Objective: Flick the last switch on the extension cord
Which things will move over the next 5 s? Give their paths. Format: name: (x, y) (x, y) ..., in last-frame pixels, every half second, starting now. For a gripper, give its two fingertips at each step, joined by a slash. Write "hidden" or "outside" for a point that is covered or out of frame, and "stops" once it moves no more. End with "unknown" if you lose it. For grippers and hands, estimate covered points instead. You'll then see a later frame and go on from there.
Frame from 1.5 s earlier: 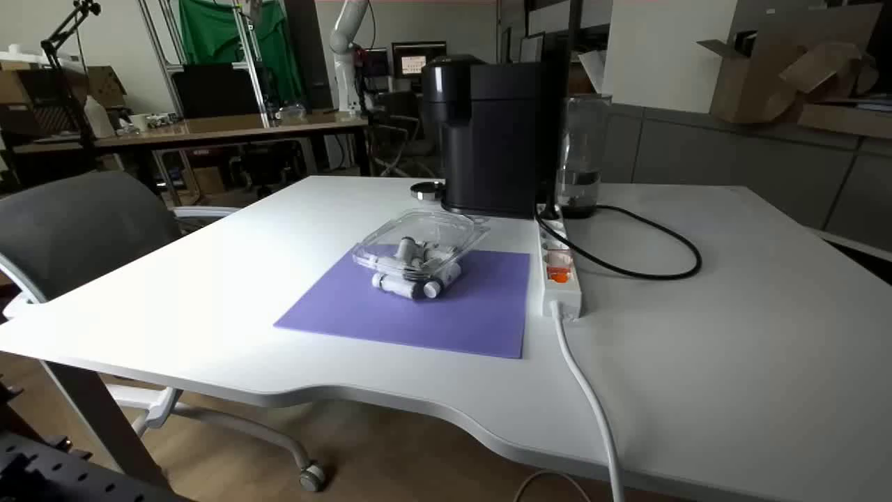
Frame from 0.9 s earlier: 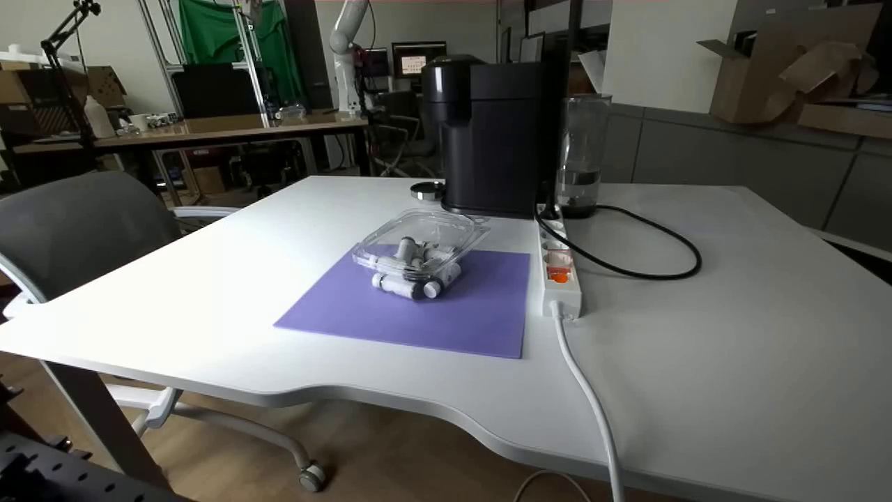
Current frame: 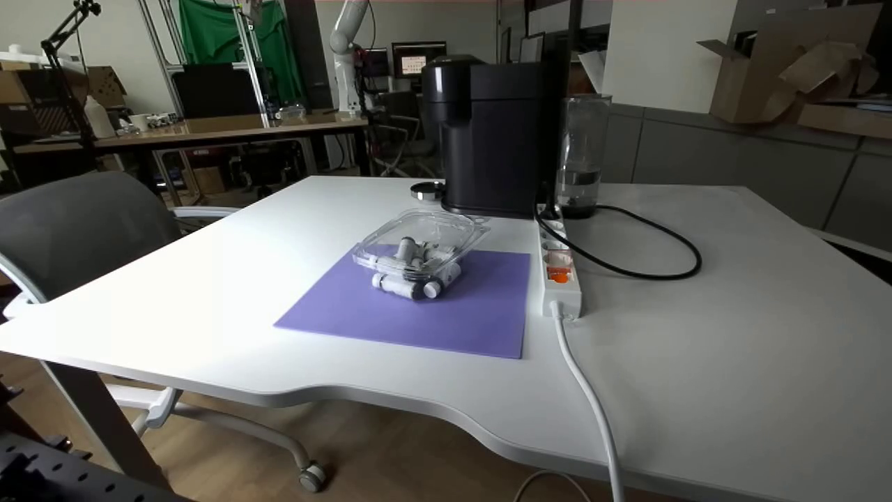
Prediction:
gripper: outside (511, 47)/(416, 64) (538, 68)/(439, 83) (648, 130)/(540, 146) (666, 149)/(565, 164) (629, 173)/(548, 182) (620, 187)/(545, 191) (611, 193)/(538, 196) (590, 223)/(534, 224) (571, 248)/(554, 248) (548, 260)/(548, 260)

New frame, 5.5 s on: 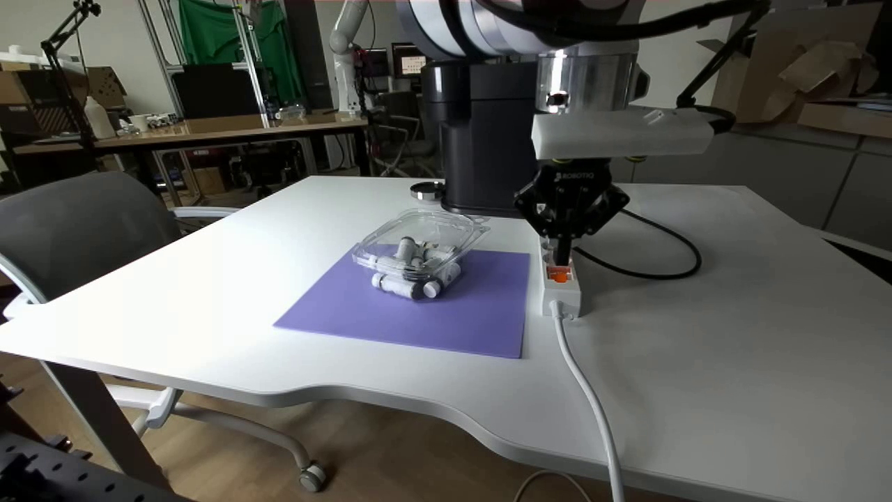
gripper: (563, 264)/(562, 264) (568, 276)/(567, 276) (559, 269)/(558, 269) (561, 265)/(560, 265) (573, 273)/(572, 273) (573, 273)/(573, 273) (560, 270)/(560, 270) (563, 272)/(562, 272) (576, 282)/(575, 282) stops

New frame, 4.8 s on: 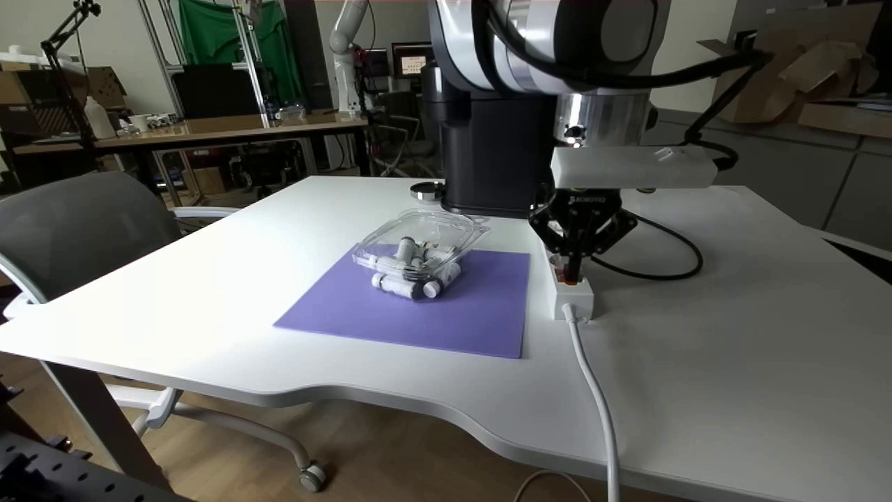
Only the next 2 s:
gripper: (573, 280)/(572, 280) (569, 284)/(568, 284) (560, 279)/(559, 279) (568, 237)/(567, 237) (588, 174)/(588, 174)

